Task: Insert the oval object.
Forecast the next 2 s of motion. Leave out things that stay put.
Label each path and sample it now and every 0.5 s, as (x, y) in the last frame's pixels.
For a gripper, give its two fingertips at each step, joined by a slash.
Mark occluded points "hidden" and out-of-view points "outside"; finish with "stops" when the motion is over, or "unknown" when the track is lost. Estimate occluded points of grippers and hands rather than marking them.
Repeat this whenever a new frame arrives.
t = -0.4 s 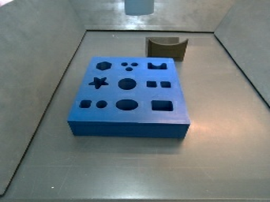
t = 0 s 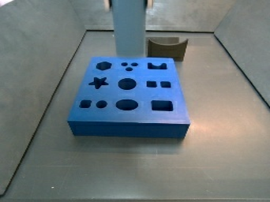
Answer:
gray-blue oval peg: (130, 24) (127, 55) (125, 79) (127, 87) (127, 96)
robot gripper: (108, 10)/(149, 8) (111, 52)/(144, 54) (111, 77)/(140, 78) (113, 86)/(140, 88) (114, 104)/(140, 106)

